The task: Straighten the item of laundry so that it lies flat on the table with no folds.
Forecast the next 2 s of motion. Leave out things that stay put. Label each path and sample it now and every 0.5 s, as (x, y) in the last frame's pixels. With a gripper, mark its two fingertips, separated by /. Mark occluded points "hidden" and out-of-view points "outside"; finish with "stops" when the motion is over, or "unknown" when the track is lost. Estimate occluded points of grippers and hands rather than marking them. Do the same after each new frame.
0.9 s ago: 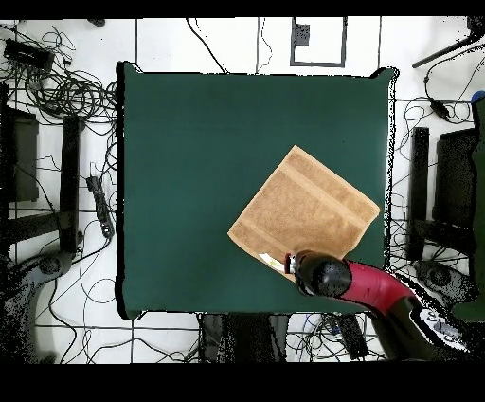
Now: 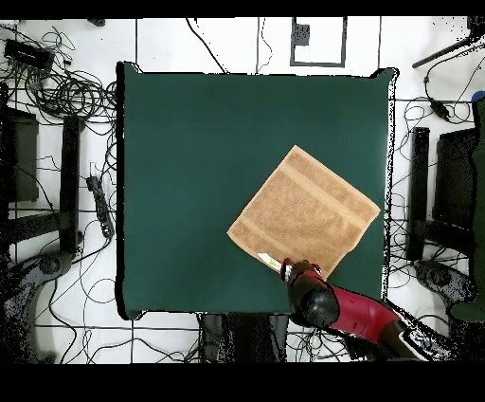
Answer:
gripper: (288, 261)/(302, 263) (286, 262)/(300, 264) (260, 307)/(273, 309) (256, 344)/(271, 346) (287, 328)/(302, 331)

